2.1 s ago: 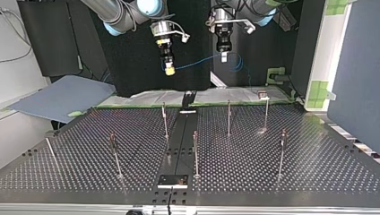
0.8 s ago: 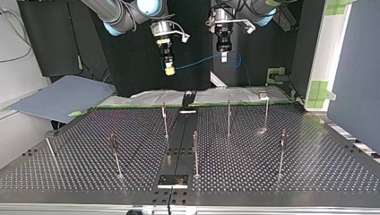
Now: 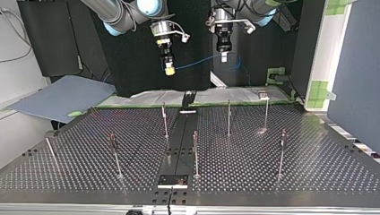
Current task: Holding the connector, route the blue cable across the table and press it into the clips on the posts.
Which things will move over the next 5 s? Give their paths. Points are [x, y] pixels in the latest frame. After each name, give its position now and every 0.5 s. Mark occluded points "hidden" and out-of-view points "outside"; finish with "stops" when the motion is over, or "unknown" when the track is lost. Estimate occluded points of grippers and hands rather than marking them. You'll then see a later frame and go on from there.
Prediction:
blue cable with connector: [221, 56] [221, 56] [221, 56] [222, 56] [223, 56] [224, 53] [225, 50] [228, 57] [230, 63] [234, 70] [238, 77]
robot's left gripper: [224, 61] [224, 61] [224, 61] [224, 61] [224, 61] [225, 55] [226, 51] [223, 56] [236, 64] [246, 76] [258, 83]
robot's right gripper: [171, 71] [171, 71] [171, 71] [171, 71] [179, 60] [177, 61] [173, 57] [177, 62] [184, 77] [189, 87] [195, 90]

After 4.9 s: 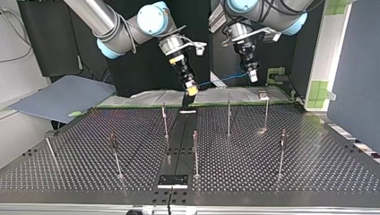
blue cable with connector: [236, 76] [242, 80] [247, 86] [250, 95] [254, 103] [257, 109] [261, 116] [265, 122] [270, 128] [271, 132] [272, 131]
robot's left gripper: [255, 81] [269, 85] [275, 96] [281, 106] [295, 118] [298, 126] [301, 131] [307, 135] [307, 141] [299, 146] [306, 146]
robot's right gripper: [194, 90] [202, 94] [211, 99] [217, 109] [220, 115] [224, 120] [229, 130] [235, 141] [237, 157] stops

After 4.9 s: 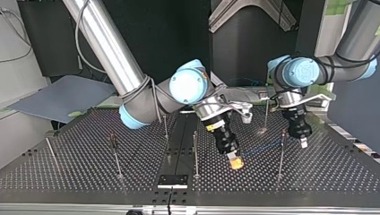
blue cable with connector: [273, 132] [270, 129] [269, 126] [268, 124] [267, 124] [267, 124] [267, 124] [266, 125] stops
robot's left gripper: [306, 147] [301, 142] [300, 135] [291, 121] [291, 116] [274, 117] [269, 127] [271, 134] [267, 145] [265, 149] [268, 148]
robot's right gripper: [237, 160] [230, 152] [226, 144] [224, 142] [222, 143] [222, 143] [221, 143] [216, 144] stops

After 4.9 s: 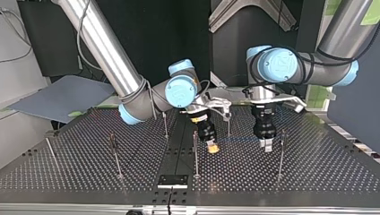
blue cable with connector: [264, 127] [264, 125] [263, 122] [259, 116] [257, 111] [255, 110] [255, 111] [254, 114] [252, 118] stops
robot's left gripper: [266, 149] [267, 145] [263, 131] [252, 116] [247, 102] [241, 100] [243, 103] [243, 110] [246, 122] [247, 122] [246, 115]
robot's right gripper: [214, 144] [213, 144] [209, 136] [206, 123] [204, 109] [202, 105] [201, 106] [198, 109] [191, 115] stops

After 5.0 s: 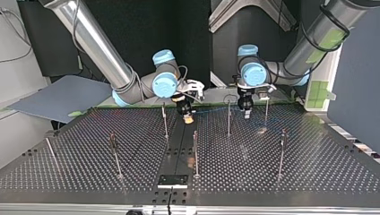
blue cable with connector: [252, 118] [251, 116] [250, 116] [249, 116] [247, 116] [247, 116] [245, 115] [245, 114] [242, 113] [239, 113] [234, 115]
robot's left gripper: [246, 115] [242, 103] [233, 98] [218, 98] [208, 101] [211, 113] [208, 112] [207, 111] [208, 116] [211, 123] [214, 128]
robot's right gripper: [189, 116] [190, 116] [189, 116] [187, 118] [183, 122] [181, 121] [181, 122] [181, 122] [180, 124] [172, 133] [162, 140]

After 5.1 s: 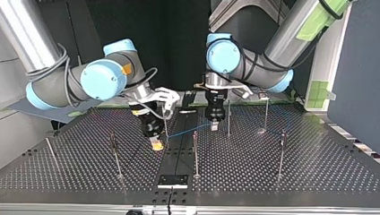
blue cable with connector: [233, 115] [233, 116] [234, 120] [233, 124] [229, 131] [225, 129] [223, 125] [218, 121] [215, 118] stops
robot's left gripper: [215, 129] [215, 133] [214, 139] [217, 148] [219, 159] [216, 154] [214, 143] [208, 133] [195, 127] [175, 126] [173, 141]
robot's right gripper: [160, 141] [160, 141] [164, 140] [159, 142] [148, 148] [144, 149] [143, 149] [141, 150] [134, 153] [129, 152] [130, 151]

